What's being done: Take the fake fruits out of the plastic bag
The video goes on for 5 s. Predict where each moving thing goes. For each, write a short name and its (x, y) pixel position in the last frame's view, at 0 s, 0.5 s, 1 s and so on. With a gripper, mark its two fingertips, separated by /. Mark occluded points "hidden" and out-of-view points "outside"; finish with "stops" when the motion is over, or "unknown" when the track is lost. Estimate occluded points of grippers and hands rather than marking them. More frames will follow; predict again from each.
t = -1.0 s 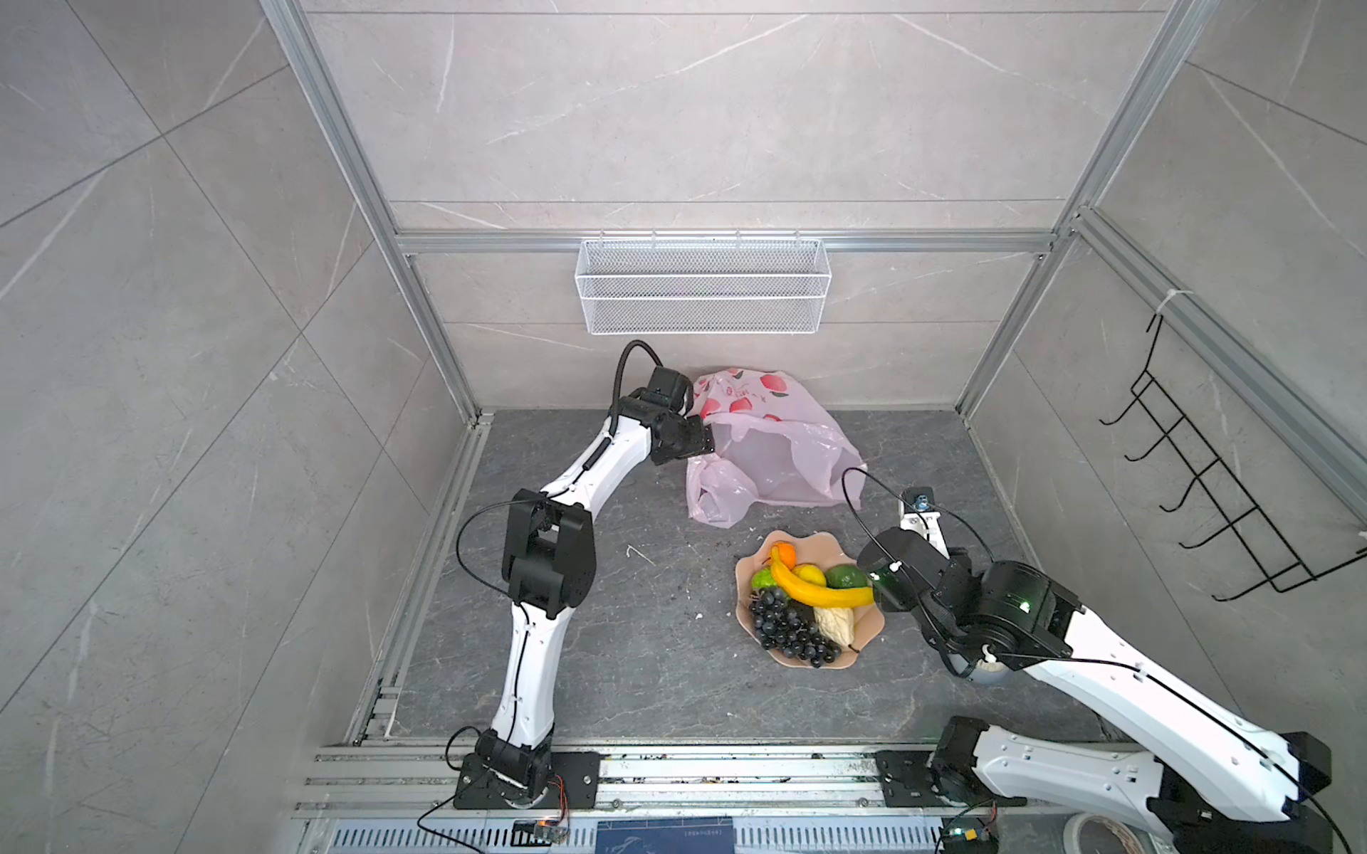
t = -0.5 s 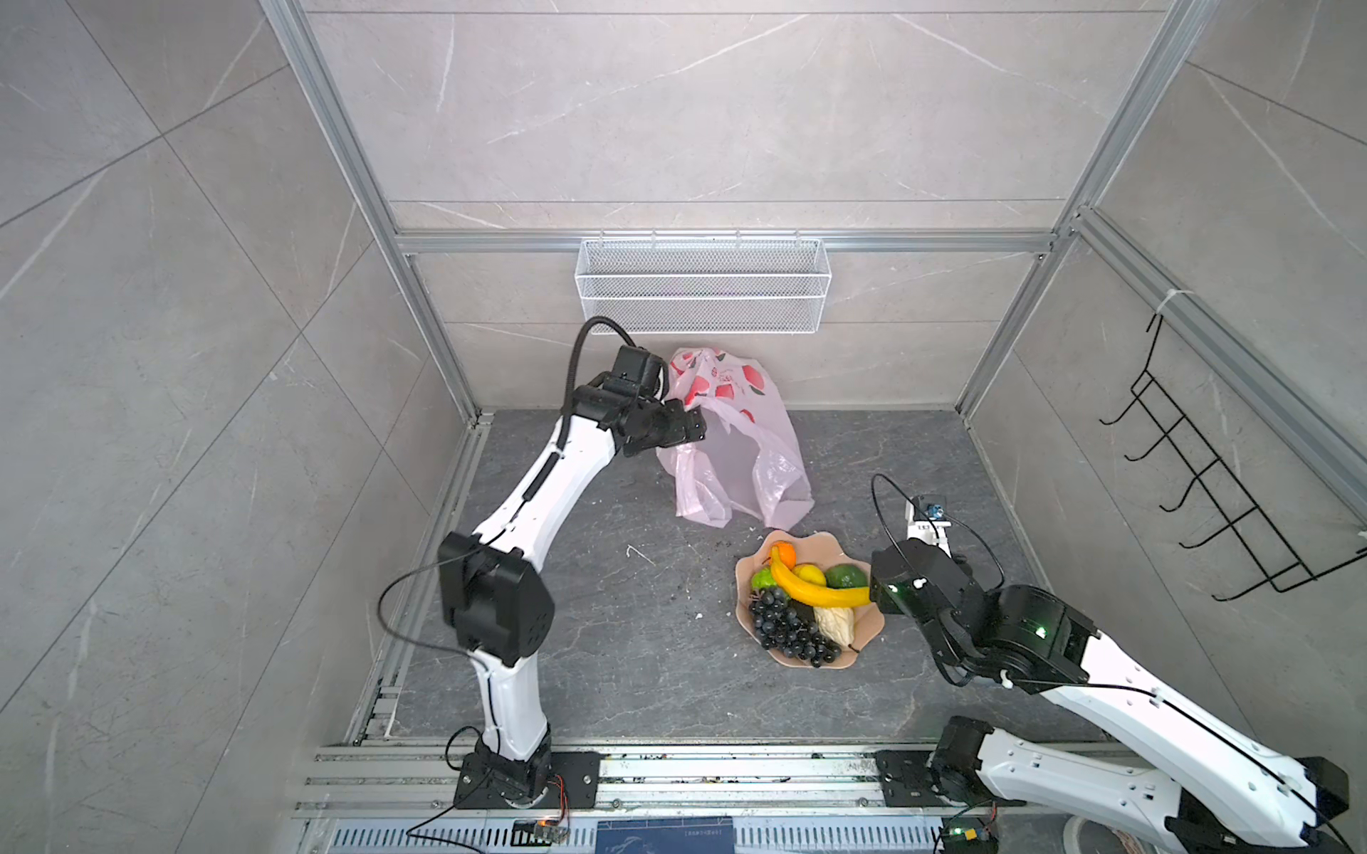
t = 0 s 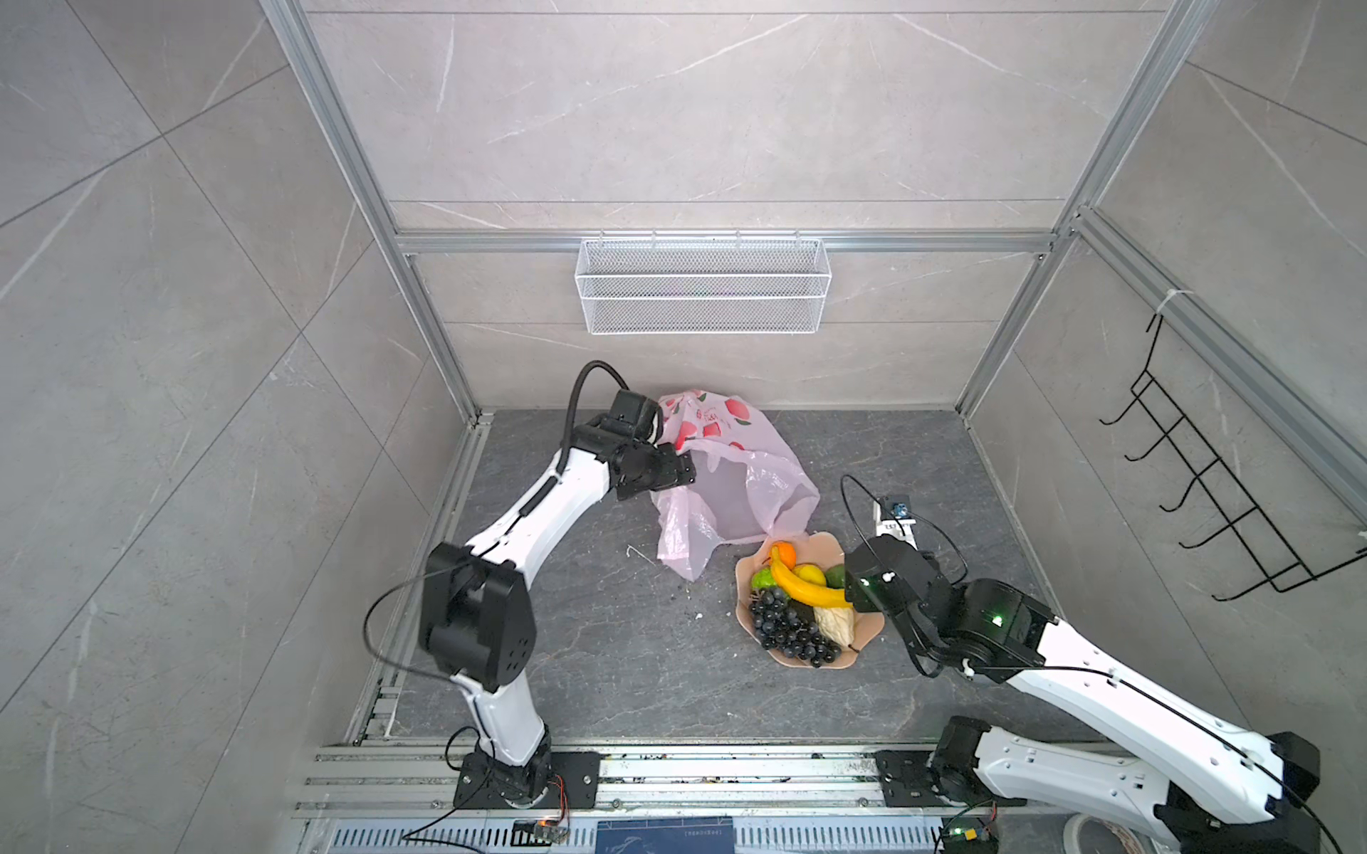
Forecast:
scalloped bowl of fake fruits: (810, 600) (810, 600) (810, 600) (810, 600) (810, 600) (808, 601) (810, 602) (796, 598) (757, 597) (737, 598) (737, 598)
left gripper: (694, 465)/(692, 478) (711, 486)/(705, 507) (695, 513)/(690, 537) (701, 562)/(699, 589) (733, 605)/(731, 631) (746, 599)/(744, 622) (750, 597)/(748, 614) (734, 596)/(732, 609) (694, 602)/(691, 615) (664, 602)/(665, 620) (633, 568)/(638, 594)
right gripper: (848, 579)/(854, 608) (831, 579)/(837, 608) (830, 579)/(837, 608) (838, 579)/(844, 609) (839, 581)/(846, 611) (841, 583)/(847, 613) (844, 586)/(849, 616) (846, 587)/(850, 617) (843, 585)/(846, 614) (846, 577)/(848, 607) (884, 540)/(881, 569)

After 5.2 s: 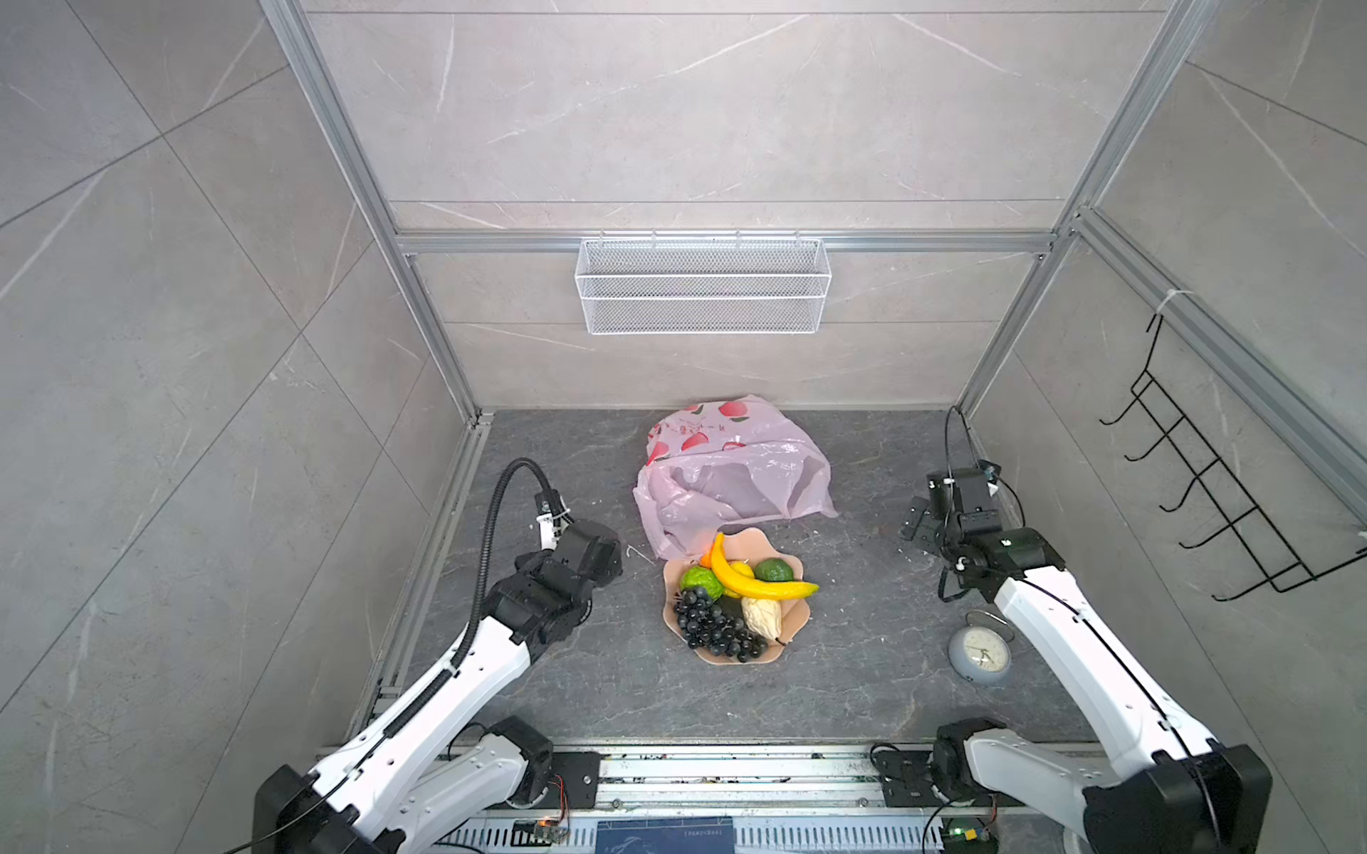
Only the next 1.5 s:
left gripper: (613, 542)/(619, 570) (584, 542)/(589, 569) (571, 541)/(575, 567) (568, 540)/(572, 566)
right gripper: (914, 512)/(906, 540) (893, 529)/(886, 555) (876, 534)/(870, 561) (865, 532)/(859, 559)

